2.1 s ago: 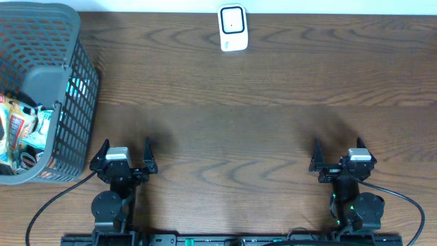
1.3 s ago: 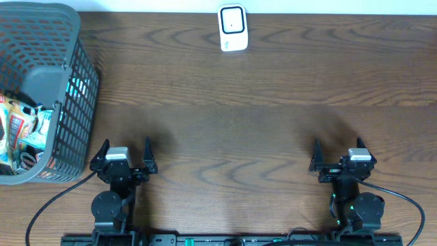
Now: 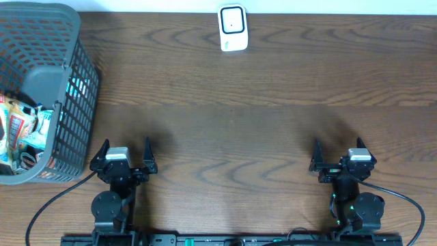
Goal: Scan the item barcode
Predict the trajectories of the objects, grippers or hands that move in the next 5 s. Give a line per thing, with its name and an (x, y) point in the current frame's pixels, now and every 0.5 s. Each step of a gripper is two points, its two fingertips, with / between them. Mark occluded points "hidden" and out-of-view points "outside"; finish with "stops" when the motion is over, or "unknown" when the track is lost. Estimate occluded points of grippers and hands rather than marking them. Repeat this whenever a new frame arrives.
left gripper: (107, 139)/(147, 137) (107, 139)/(147, 137) (107, 139)/(147, 137) (103, 135)/(145, 134) (97, 131)/(148, 136) (102, 86)/(155, 101) (67, 45)/(130, 57) outside outside (5, 75)/(33, 92) (4, 87)/(30, 102)

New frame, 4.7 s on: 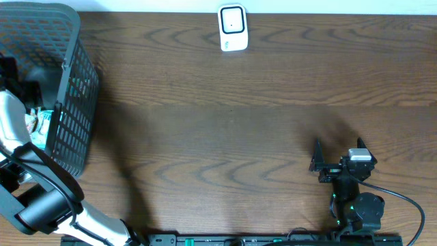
snack bag with yellow front and white back: (10, 131) (10, 131) (10, 130) (13, 127) (14, 123) (16, 121) (16, 122) (17, 122) (18, 123) hidden hidden
left gripper: (5, 75)/(33, 92) (3, 94)/(28, 108) (2, 107)/(25, 118) (3, 108)/(25, 119) outside outside outside (8, 108)/(30, 114) (20, 116)/(33, 120) outside outside

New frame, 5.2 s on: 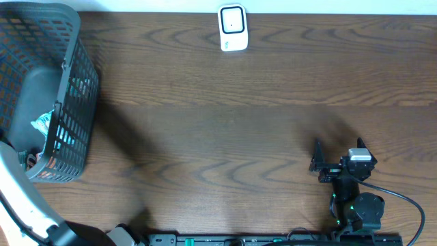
snack bag with yellow front and white back: hidden (131, 16) (188, 35) (242, 74) (247, 85) (249, 85) (249, 85) (249, 86) (250, 86) (246, 84) (221, 74)
left gripper: outside (113, 11)/(120, 15) (183, 28)/(188, 33) (243, 64)/(246, 70) (249, 57)/(251, 68) (225, 56)/(225, 68) (230, 68)/(229, 78) (244, 81)/(243, 88) (255, 87)/(254, 92) (253, 98)/(252, 103) (223, 81)/(223, 87)

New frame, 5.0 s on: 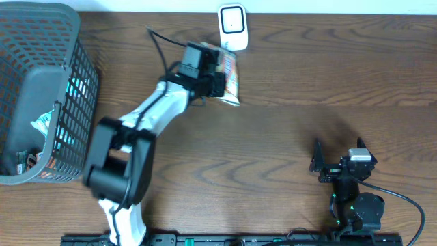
snack bag with yellow front and white back: (221, 74) (213, 75) (206, 72) (216, 81) (223, 86) (224, 87) (232, 88) (238, 90) stops
left gripper: (223, 81)/(223, 87) (218, 98)/(215, 103) (206, 89)/(203, 94) (239, 105)/(234, 112) (249, 106)/(244, 114) (225, 85)/(223, 91) (224, 83)/(223, 88) (231, 85)/(230, 91) (234, 84)/(233, 89) (235, 85)/(234, 91) (236, 90)/(234, 95)

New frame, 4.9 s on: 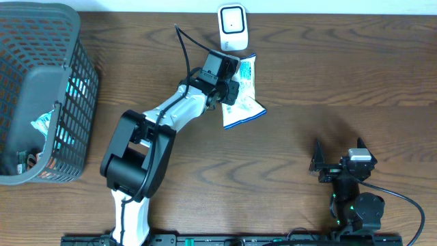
left gripper: (236, 91)/(234, 96) (236, 86)/(234, 92) (244, 82)/(242, 88) (251, 78)/(249, 84) (254, 76)/(252, 82) (255, 78)/(253, 84) (251, 79)/(248, 85) (250, 79)/(248, 85) (250, 80)/(248, 86) (248, 98)/(246, 104) (253, 88)/(251, 94)

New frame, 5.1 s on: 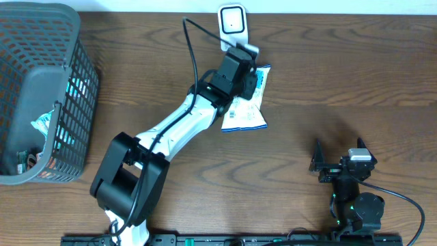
left gripper: (254, 85)/(252, 90) (253, 92)/(251, 97) (253, 90)/(251, 95) (251, 104)/(249, 109) (249, 103)/(247, 108) (211, 86)/(210, 91) (179, 74)/(179, 79) (170, 74)/(170, 80) (160, 74)/(160, 80) stops

